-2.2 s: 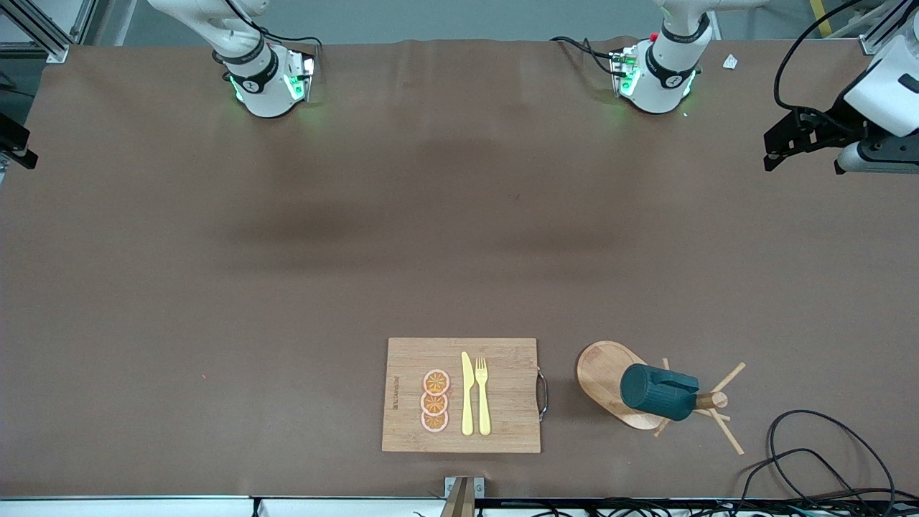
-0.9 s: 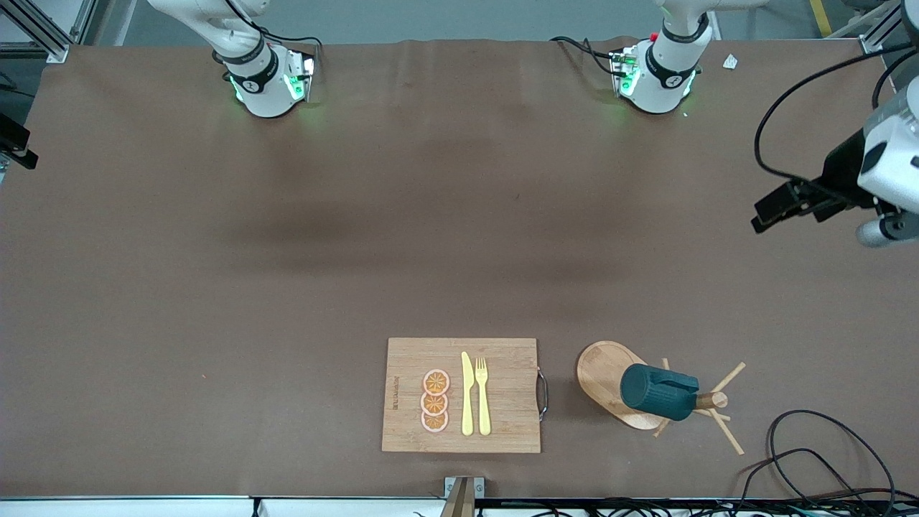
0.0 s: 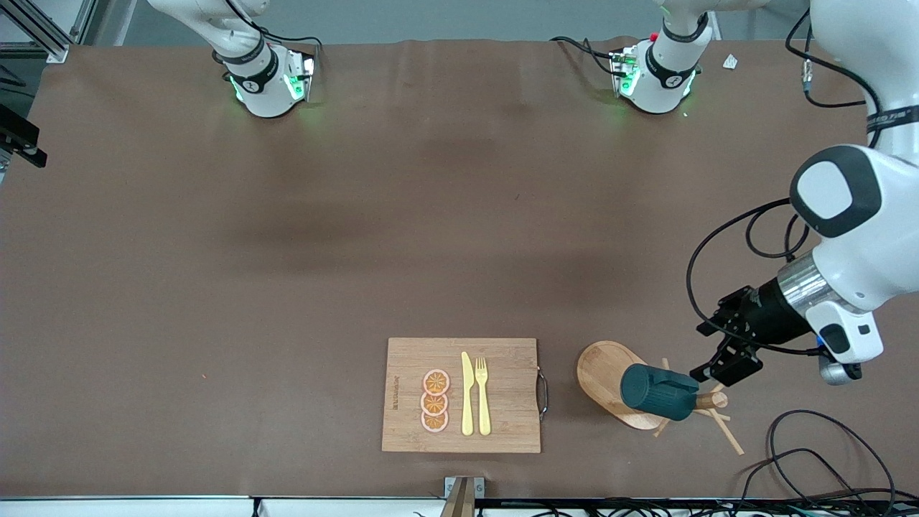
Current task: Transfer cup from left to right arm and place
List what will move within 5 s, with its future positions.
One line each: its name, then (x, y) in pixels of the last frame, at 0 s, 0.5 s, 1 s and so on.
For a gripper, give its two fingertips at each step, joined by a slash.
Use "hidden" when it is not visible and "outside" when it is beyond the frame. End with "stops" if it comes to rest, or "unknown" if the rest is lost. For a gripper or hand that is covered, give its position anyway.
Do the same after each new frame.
dark teal cup: (659, 391) (659, 391) (659, 391) (659, 391) (659, 391) (657, 392) (649, 393) (585, 358) (492, 306) (446, 274) (426, 257)
robot's left gripper: (695, 377)/(700, 334) (681, 393)/(678, 347) (675, 401)/(671, 355) (673, 407)/(665, 360) (668, 415)/(659, 368) (659, 418)/(652, 373) (658, 418)/(652, 379) (589, 374)/(603, 340) (463, 303)/(496, 285) (425, 272)/(460, 260) (408, 258)/(442, 252)
robot's right gripper: outside/(41, 162) outside/(43, 165) outside/(50, 172) outside/(60, 172) outside/(60, 174) outside/(64, 175) (10, 177)/(70, 176) stops

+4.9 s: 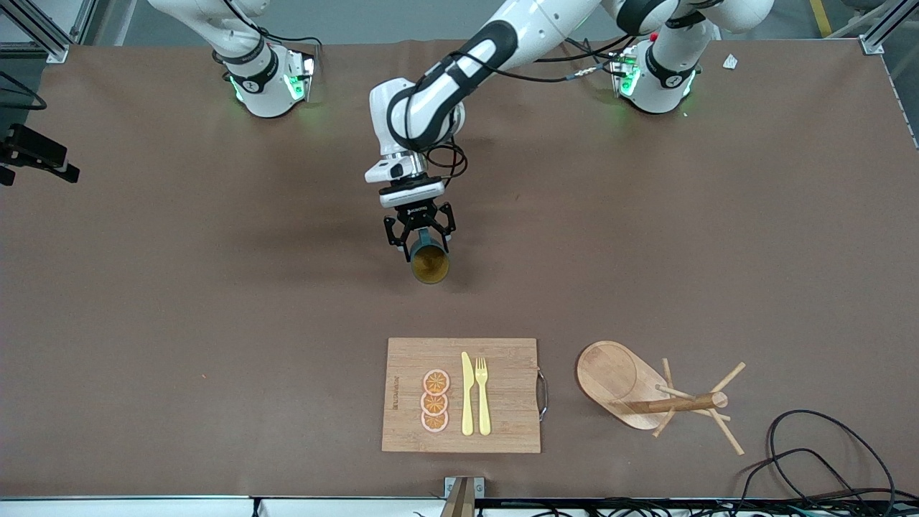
robot's left gripper: (410, 260)/(444, 252) (406, 259)/(438, 256) (396, 241)/(433, 237) (386, 196)/(422, 186) (412, 197)/(457, 180) (531, 241)/(582, 220) (620, 230)/(678, 214) (657, 235)/(719, 227) (693, 238)/(755, 232) (703, 229)/(767, 226) (749, 217)/(819, 221)
robot's right gripper: (14, 179)/(75, 177) (14, 179)/(74, 177) (14, 180)/(74, 177) (14, 180)/(74, 178) (35, 187)/(91, 185) (68, 195)/(123, 193) (93, 196)/(146, 196) (189, 208)/(238, 213) (277, 214)/(321, 219) (325, 222)/(366, 229) (356, 232)/(395, 237)

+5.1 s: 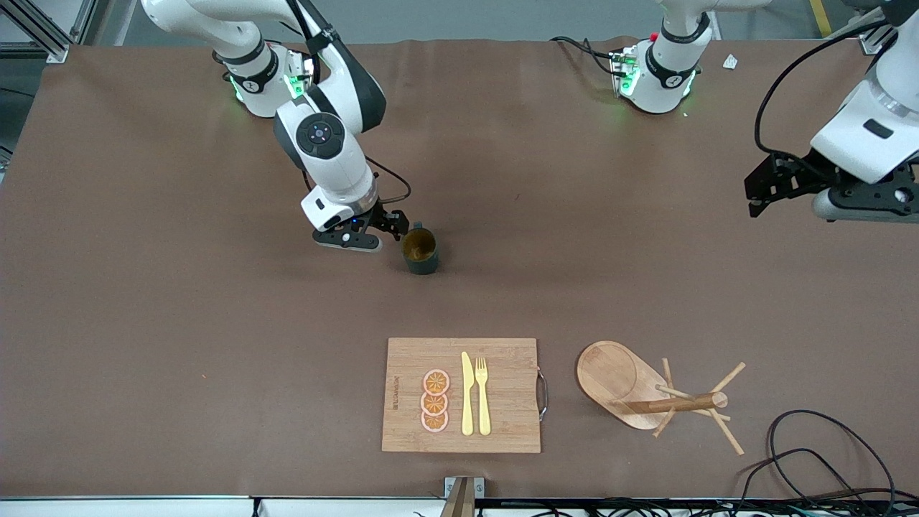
dark teal cup: (419, 251) (419, 251) (420, 251) (421, 251) (425, 251) (397, 249) (354, 245) (312, 243) (274, 246) (236, 250) (212, 253)
robot's left gripper: (754, 212)/(823, 216) (745, 186)/(812, 191) (740, 179)/(805, 183) (737, 175)/(801, 179) (755, 174)/(819, 179) (759, 175)/(822, 179) (753, 173)/(817, 178) (754, 173)/(818, 178) (754, 173)/(817, 178) (752, 173)/(815, 178) (746, 172)/(810, 178)
robot's right gripper: (358, 232)/(397, 237) (368, 233)/(406, 238) (378, 239)/(413, 244) (396, 240)/(412, 243) (408, 241)/(410, 241) (392, 242)/(393, 242) (337, 256)/(339, 256) (293, 242)/(294, 242) (207, 238)/(208, 237) (185, 247)/(186, 246) (187, 259)/(188, 258)

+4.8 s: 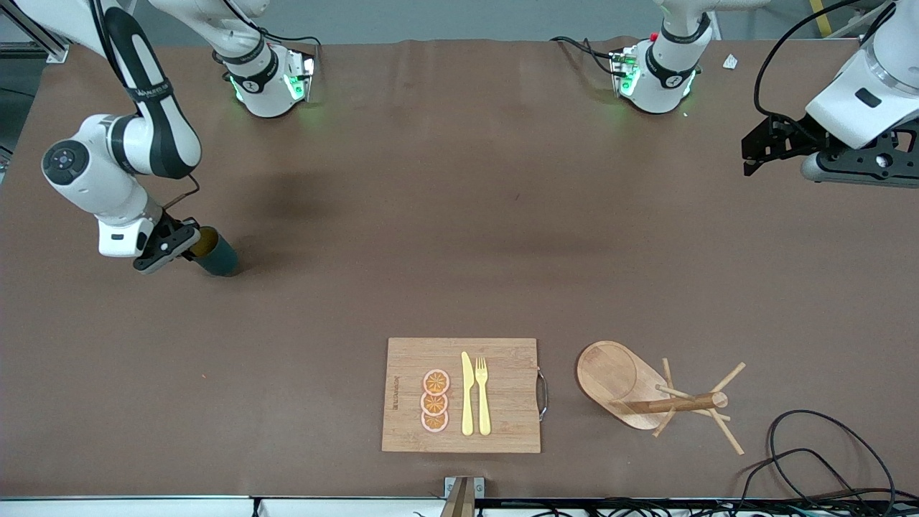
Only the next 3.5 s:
robot's right gripper: (187, 257)/(189, 256) (184, 260)/(185, 259) (163, 267)/(182, 254) (107, 269)/(149, 251) (58, 221)/(108, 213) (31, 196)/(92, 188) (22, 189)/(91, 182) (27, 188)/(92, 184)

